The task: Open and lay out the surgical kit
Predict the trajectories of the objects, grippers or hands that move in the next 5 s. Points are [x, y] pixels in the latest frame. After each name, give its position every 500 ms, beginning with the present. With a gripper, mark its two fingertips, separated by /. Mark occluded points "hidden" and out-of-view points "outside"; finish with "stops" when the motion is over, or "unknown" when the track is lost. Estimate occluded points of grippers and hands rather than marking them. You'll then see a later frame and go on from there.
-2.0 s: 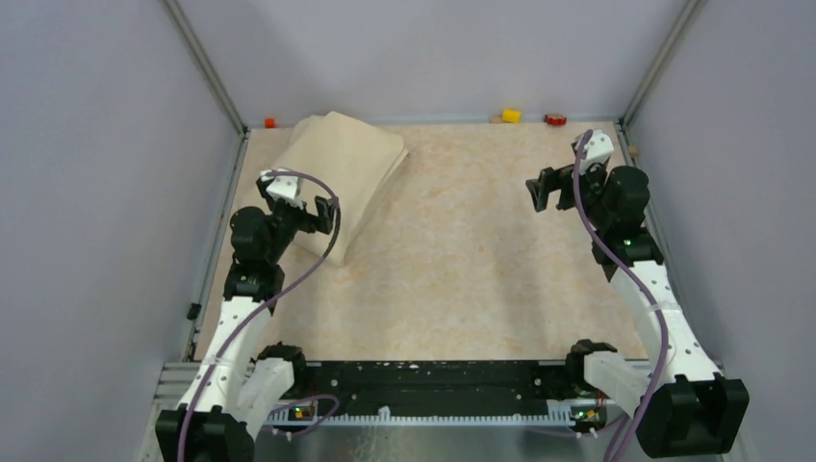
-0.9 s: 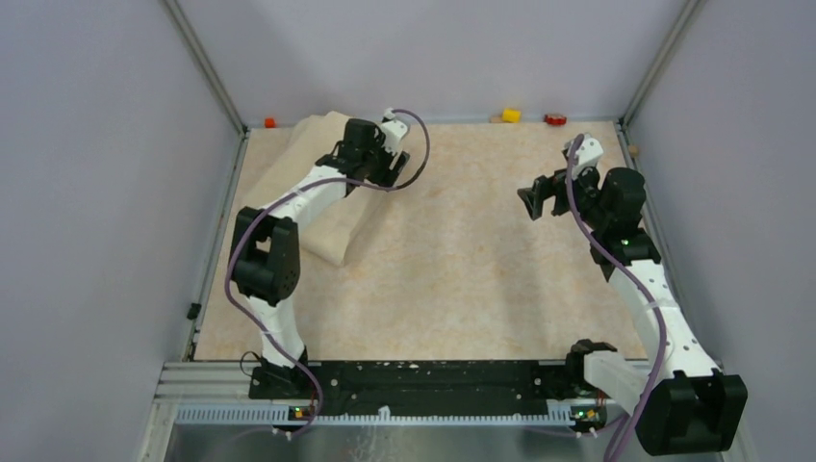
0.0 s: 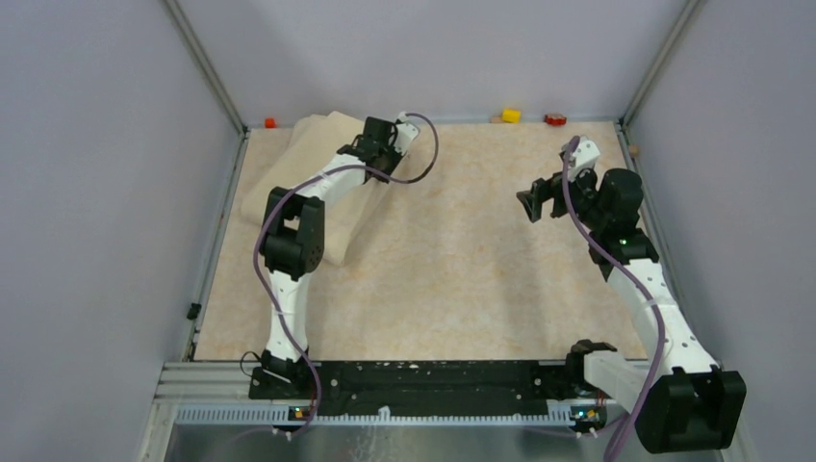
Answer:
beige cloth kit wrap: [326, 184] [352, 177] [442, 206] [449, 206] [449, 205] [449, 205] [449, 205] [449, 205] [449, 205] [425, 207] [380, 213]
robot's left gripper: [385, 171]/[389, 174] [410, 201]/[410, 201] [480, 249]/[480, 249] [493, 241]/[493, 241] [487, 219]/[497, 251] [517, 201]/[531, 230] [522, 217]/[533, 237] [530, 220]/[536, 231] [526, 223]/[526, 223] [355, 134]/[355, 134] [201, 248]/[241, 251]
robot's right gripper: [518, 192]/[553, 175] [526, 187]/[564, 174] [553, 180]/[594, 176] [556, 182]/[597, 179] [581, 178]/[623, 181] [586, 182]/[628, 186] [587, 185]/[629, 190] [586, 186]/[628, 190] [585, 187]/[627, 191] [580, 183]/[620, 185] [534, 192]/[572, 181]

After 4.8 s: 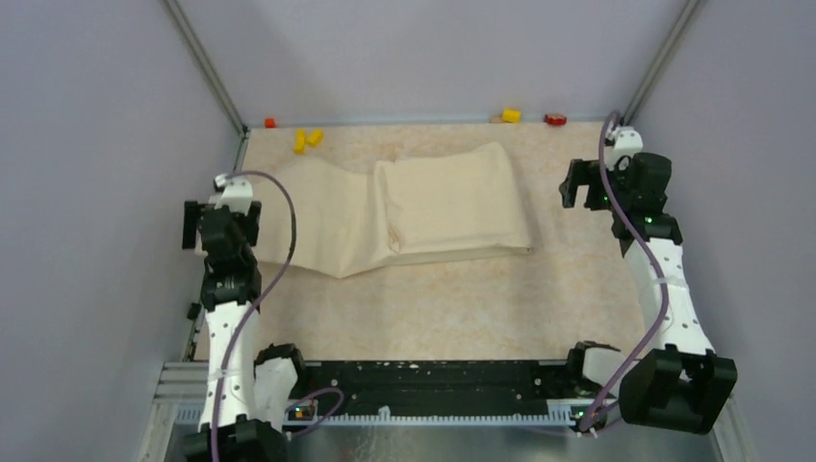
beige cloth kit wrap: [380, 212] [380, 216] [380, 216] [380, 216] [380, 216] [380, 216] [411, 214] [436, 212] stops
robot's left gripper: [193, 222]/[235, 222] [214, 221]/[255, 226] [233, 209]/[273, 213] [242, 208]/[281, 211] [244, 207]/[283, 210] [249, 205]/[287, 208] [257, 194]/[293, 199] [261, 196]/[295, 202] [285, 221]/[314, 231] [278, 234]/[306, 246] [274, 226]/[301, 242]
robot's right gripper: [562, 186]/[601, 183] [460, 228]/[484, 199] [393, 245]/[404, 219] [391, 255]/[401, 234] [392, 248]/[394, 244] [408, 224]/[408, 224] [620, 181]/[621, 181] [667, 235]/[694, 238] [569, 213]/[589, 204] [572, 236]/[588, 227] [586, 247]/[599, 236]

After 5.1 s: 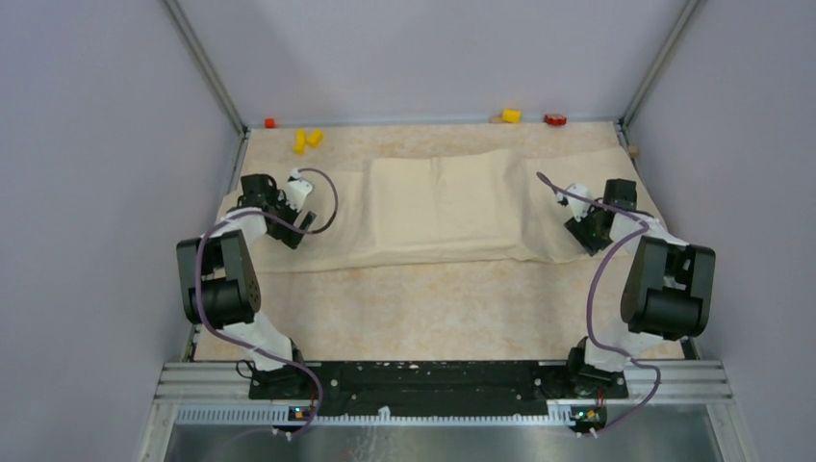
robot's left gripper: [273, 223]/[299, 240] [271, 222]/[297, 238] [311, 155]/[333, 167] [365, 156]/[379, 161] [372, 165]/[380, 167] [374, 165]/[379, 166] [376, 157]/[376, 157] [382, 175]/[382, 175] [380, 243]/[380, 243] [378, 238]/[378, 238] [377, 237]/[377, 237]
robot's right gripper: [587, 249]/[600, 238] [584, 250]/[599, 240] [552, 208]/[568, 201] [538, 207]/[553, 201] [539, 212]/[553, 205] [539, 214]/[553, 207] [539, 214]/[553, 207] [537, 214]/[552, 207] [496, 201]/[507, 185] [467, 197]/[472, 177] [469, 190]/[469, 170]

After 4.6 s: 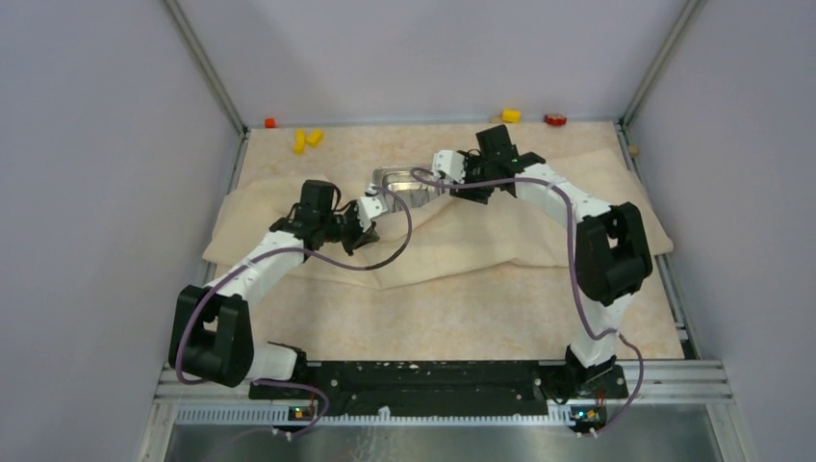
beige cloth kit wrap: [440, 219] [439, 222] [438, 225] [437, 228] [437, 234] [437, 239] stops
robot's left gripper: [378, 238]/[378, 238] [376, 237]/[376, 237] [370, 238]/[370, 238] [351, 268]/[351, 268] [310, 310]/[315, 323] [311, 214]/[338, 236] [310, 230]/[340, 238] [305, 258]/[318, 263] [279, 276]/[281, 277] [304, 232]/[330, 241] [319, 267]/[335, 277]
robot's right gripper: [468, 195]/[471, 175] [467, 188]/[467, 170] [475, 192]/[475, 191] [489, 272]/[489, 270] [505, 320]/[503, 314] [490, 322]/[487, 304] [478, 297]/[478, 279] stops

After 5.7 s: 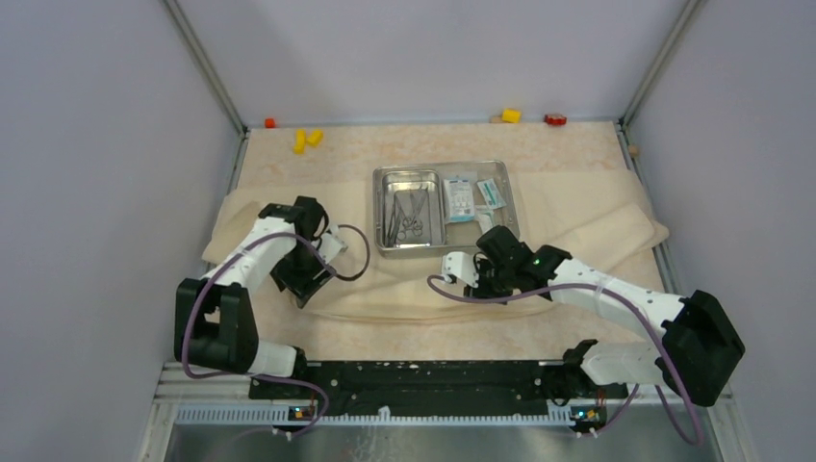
beige cloth kit wrap: [433, 244] [433, 244] [433, 244] [433, 244] [433, 244] [433, 244] [425, 251] [417, 257] stops
robot's left gripper: [283, 291]/[301, 307] [299, 237]/[325, 252] [303, 235]/[322, 243] [307, 238]/[315, 241] [306, 242]/[306, 242] [283, 239]/[283, 239] [230, 290]/[230, 290] [200, 324]/[200, 324] [188, 328]/[212, 336] [222, 231]/[258, 245] [268, 219]/[299, 233]
robot's right gripper: [485, 294]/[487, 280] [487, 295]/[488, 281] [488, 295]/[489, 281] [488, 296]/[489, 283] [489, 297]/[490, 284] [491, 293]/[492, 280] [492, 287]/[494, 273] [500, 286]/[501, 273] [539, 270]/[545, 258] [600, 247]/[619, 241] [602, 259]/[623, 259]

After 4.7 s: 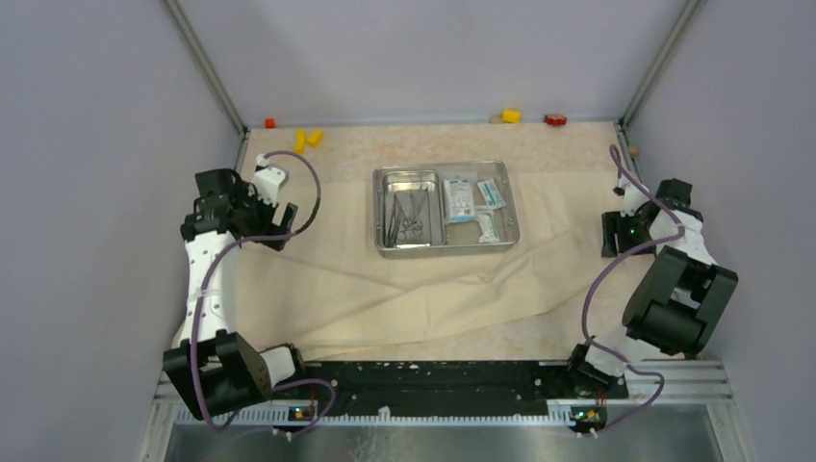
robot's left gripper: [256, 220]/[289, 236] [270, 218]/[301, 233] [274, 219]/[305, 233] [276, 214]/[306, 229] [279, 209]/[309, 223] [280, 204]/[310, 218] [282, 203]/[312, 217] [281, 201]/[311, 216] [282, 201]/[312, 217] [283, 206]/[312, 222] [291, 206]/[319, 221]
robot's right gripper: [604, 255]/[627, 253] [601, 259]/[616, 259] [603, 239]/[604, 239] [570, 195]/[571, 194] [550, 184]/[565, 180] [582, 180]/[601, 180] [551, 202]/[568, 208] [557, 204]/[558, 204] [607, 213]/[608, 212] [610, 206]/[614, 204] [576, 165]/[594, 156]

